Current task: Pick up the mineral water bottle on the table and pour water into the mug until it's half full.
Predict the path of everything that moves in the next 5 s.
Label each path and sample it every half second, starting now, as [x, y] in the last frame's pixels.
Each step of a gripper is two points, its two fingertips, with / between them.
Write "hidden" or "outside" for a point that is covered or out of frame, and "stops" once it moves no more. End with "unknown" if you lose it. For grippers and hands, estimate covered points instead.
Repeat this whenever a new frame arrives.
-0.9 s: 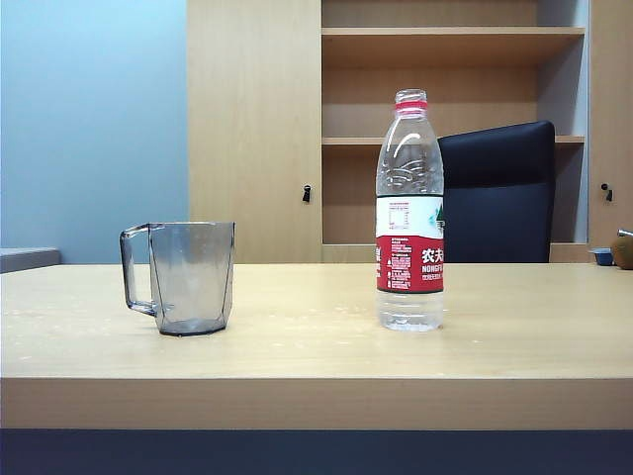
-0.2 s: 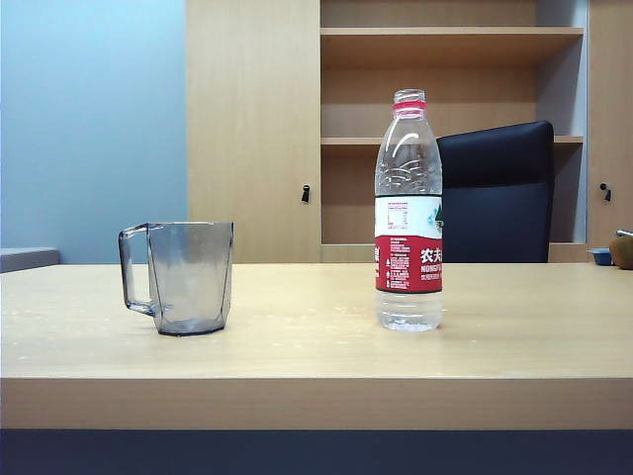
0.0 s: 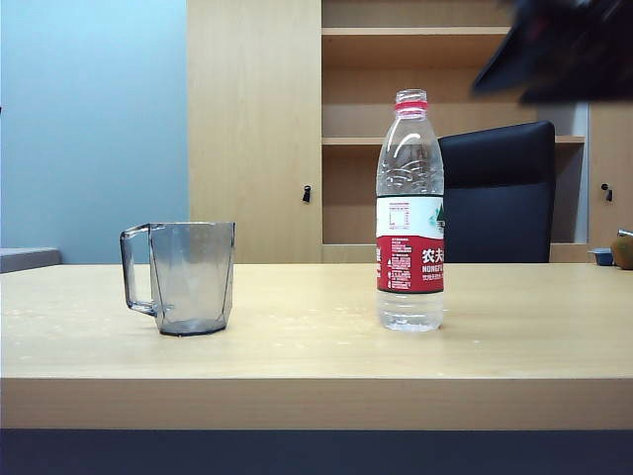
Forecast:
clear water bottle with red label: [409, 216] [410, 216] [412, 214] [373, 190] [330, 185] [336, 185] [339, 170] [333, 167] [313, 178] [329, 187] [377, 207]
robot's right gripper: [474, 94]/[527, 104] [391, 224]/[460, 223] [382, 236]/[419, 238] [369, 221]/[395, 201] [336, 215]/[346, 183] [361, 213]/[355, 178] [361, 189]/[350, 154] [360, 189]/[352, 153] [312, 209]/[329, 177] [296, 221]/[338, 208] [349, 225]/[392, 229]

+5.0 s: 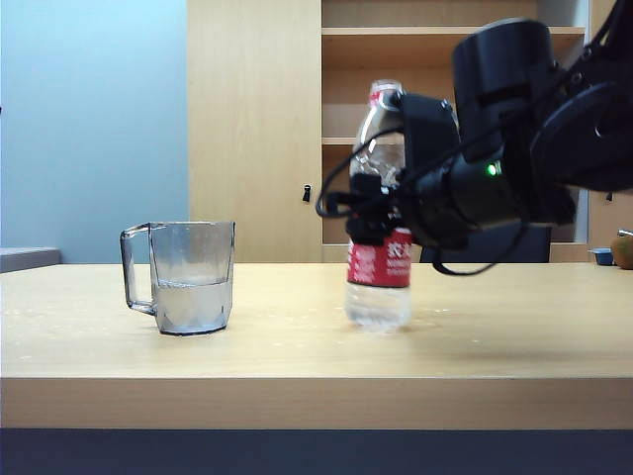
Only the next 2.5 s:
clear water bottle with red label: [382, 210] [393, 216] stops
robot's right gripper: [353, 229]/[395, 233] [346, 243]/[419, 242] [412, 181]/[495, 185] [515, 31]/[518, 33] outside outside

